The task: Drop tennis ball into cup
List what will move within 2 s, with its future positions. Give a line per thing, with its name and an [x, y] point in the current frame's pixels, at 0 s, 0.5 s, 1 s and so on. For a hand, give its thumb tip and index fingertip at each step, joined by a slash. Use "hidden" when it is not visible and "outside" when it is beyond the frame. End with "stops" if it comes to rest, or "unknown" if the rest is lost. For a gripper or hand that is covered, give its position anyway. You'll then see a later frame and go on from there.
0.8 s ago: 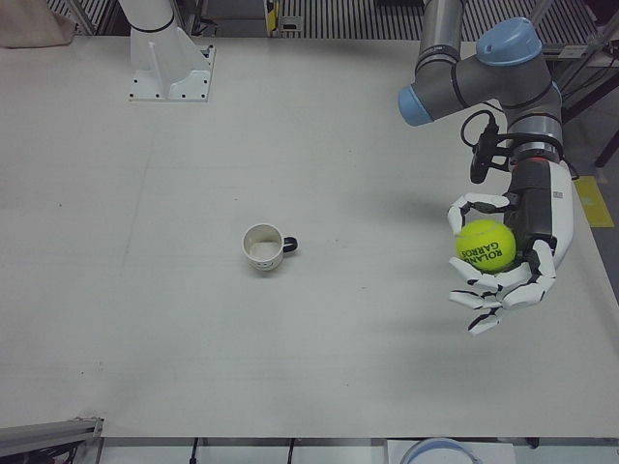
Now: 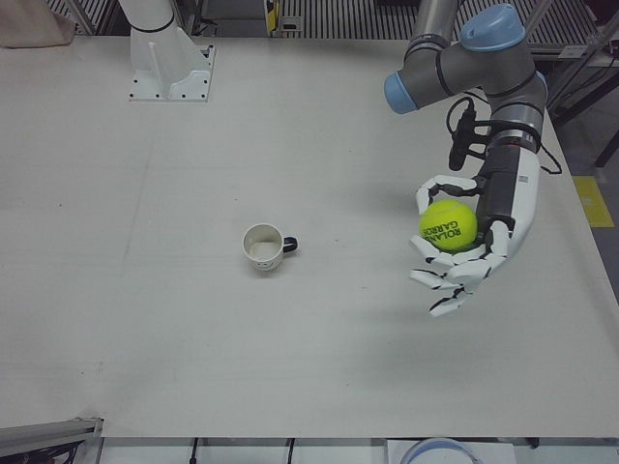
yellow tennis ball: [448, 225] [387, 226] [326, 226] [265, 226] [259, 236]
white five-fingered robot hand: [423, 212]/[413, 240] [364, 212]/[357, 238] [306, 212]/[300, 237] [247, 212]/[244, 235] [239, 202]/[221, 269]

